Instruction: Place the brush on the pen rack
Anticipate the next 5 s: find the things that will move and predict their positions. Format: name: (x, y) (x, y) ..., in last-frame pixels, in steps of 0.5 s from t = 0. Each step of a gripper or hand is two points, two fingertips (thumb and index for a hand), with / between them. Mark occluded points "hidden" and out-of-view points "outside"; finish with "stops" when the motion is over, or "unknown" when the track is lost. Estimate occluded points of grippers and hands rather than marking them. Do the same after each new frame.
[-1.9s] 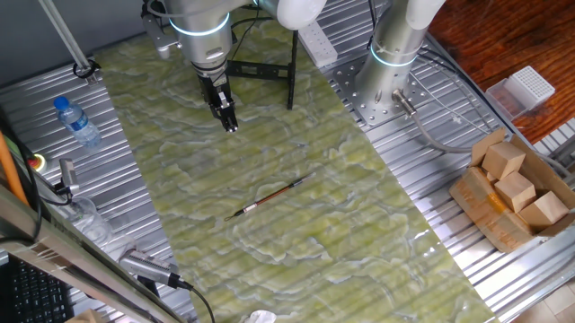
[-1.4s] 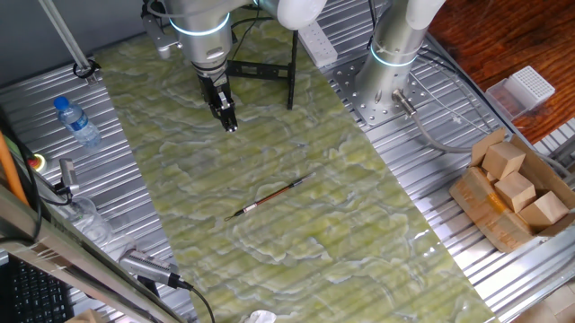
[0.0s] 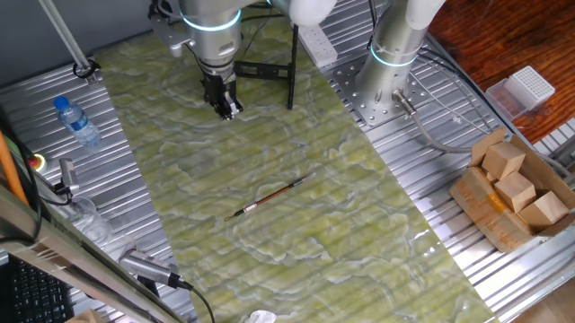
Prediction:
gripper: (225, 121)/(225, 121) (235, 136)/(235, 136) (242, 149)/(242, 149) (243, 151)/(243, 151) (243, 154)/(243, 154) (244, 154)/(244, 154) (244, 153)/(244, 153) (244, 155)/(244, 155) (248, 156)/(241, 152) (257, 176)/(245, 168) (272, 183)/(260, 174)

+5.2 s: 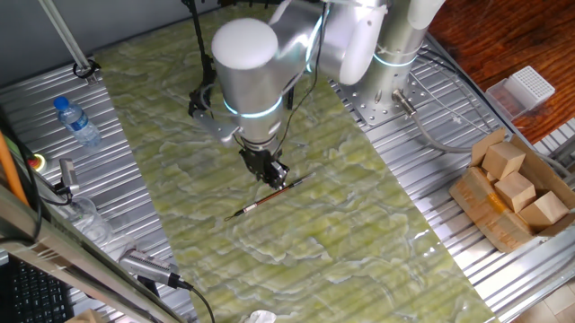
gripper: (274, 187)/(262, 178) (276, 189)/(265, 179) (276, 193)/(265, 184) (275, 192)/(268, 188) (276, 194)/(269, 192) (278, 195)/(270, 195) (284, 193)/(270, 197) (286, 194)/(271, 199) (286, 195)/(271, 198) (286, 197)/(271, 195) (285, 198)/(271, 192)

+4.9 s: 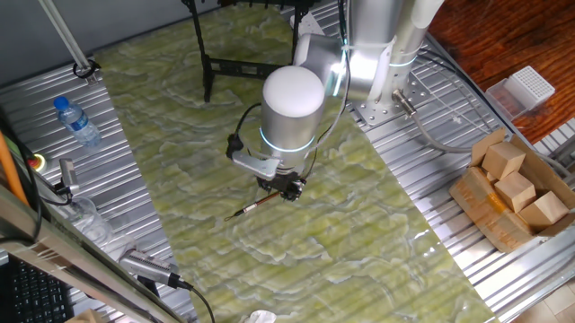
white plastic pipette tip box with clear lid: (521, 92) (521, 92) (521, 92) (521, 92) (521, 92) (521, 92) (521, 92) (521, 92) (524, 87) (553, 71) (547, 57)
human hand: outside outside outside outside outside outside outside outside (541, 92)/(529, 109) (560, 72)/(552, 92) (563, 58)/(552, 68)
gripper: (285, 199)/(271, 193) (282, 197)/(273, 191) (283, 199)/(272, 189) (281, 196)/(276, 191) (283, 200)/(273, 188) (283, 206)/(266, 183) (278, 204)/(266, 187) (274, 198)/(269, 190) (272, 195)/(271, 193) (274, 192)/(273, 190) (276, 186)/(274, 184)

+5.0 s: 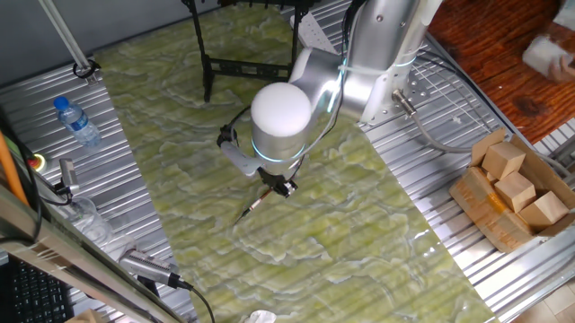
brown calligraphy brush: (269, 192) (270, 187) (270, 182) stops
white plastic pipette tip box with clear lid: (547, 57) (550, 51) (560, 43) hidden hidden hidden hidden hidden hidden hidden hidden
human hand: (563, 58)/(552, 68) (544, 55)/(548, 71) outside outside outside outside outside outside outside outside outside

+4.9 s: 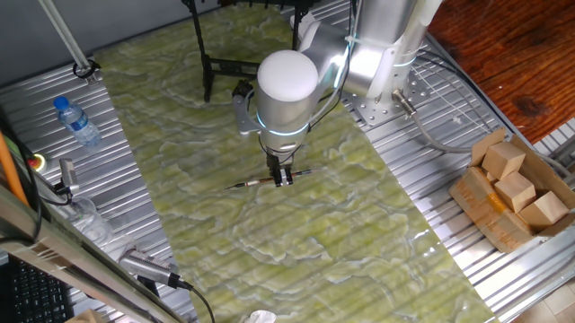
gripper: (278, 179)/(278, 177) (278, 180)/(277, 175) (281, 183)/(275, 170) (281, 181)/(274, 174) (281, 181)/(274, 179) (281, 185)/(270, 187) (286, 185)/(270, 199) (285, 187)/(277, 205) (289, 188)/(287, 197) (290, 186)/(287, 200) (293, 181)/(286, 194)

